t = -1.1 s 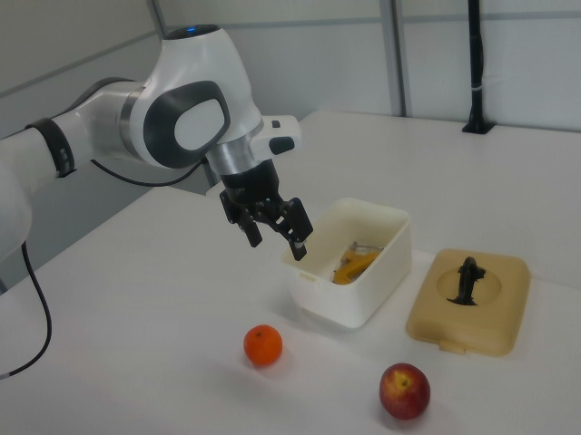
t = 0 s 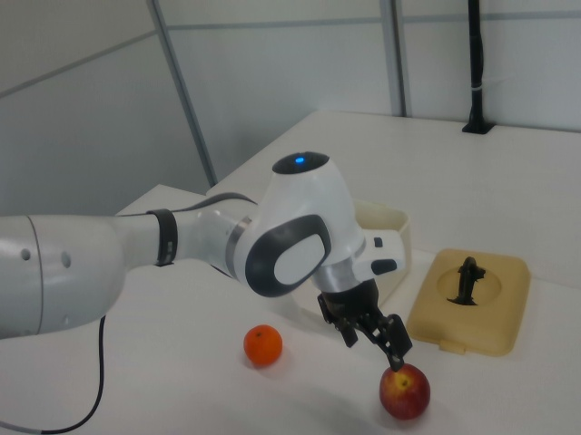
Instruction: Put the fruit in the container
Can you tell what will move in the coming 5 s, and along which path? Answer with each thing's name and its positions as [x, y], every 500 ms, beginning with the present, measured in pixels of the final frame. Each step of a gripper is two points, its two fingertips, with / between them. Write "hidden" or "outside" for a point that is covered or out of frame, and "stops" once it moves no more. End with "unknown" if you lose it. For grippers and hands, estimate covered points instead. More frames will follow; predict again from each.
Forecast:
red apple: [405, 391] [405, 391] [406, 391] [392, 363] [361, 296] [335, 246] [326, 259] [317, 273] stops
orange: [263, 345] [263, 345] [263, 345] [263, 345] [263, 345] [263, 345] [263, 345] [263, 345] [264, 342] [266, 339] [269, 322]
gripper: [396, 364]/[354, 343] [413, 395]/[371, 375] [420, 409]/[379, 390] [421, 394]/[384, 378] [384, 295]/[351, 274] [347, 263]/[323, 240] [342, 272]/[317, 248] [323, 277]/[295, 258] [278, 315]/[248, 302] [277, 353]/[247, 344] [279, 335]/[255, 328]

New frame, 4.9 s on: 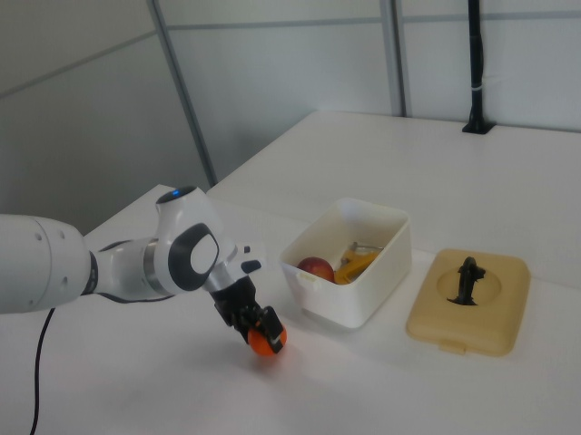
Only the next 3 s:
orange: [267, 336] [279, 270] [296, 251] [318, 267] [339, 283] [344, 286] [344, 286]
gripper: [278, 349]/[253, 342] [280, 277]/[257, 266] [315, 252]/[296, 234] [331, 261]/[309, 239] [312, 275]/[286, 258] [291, 287]/[254, 278] unknown

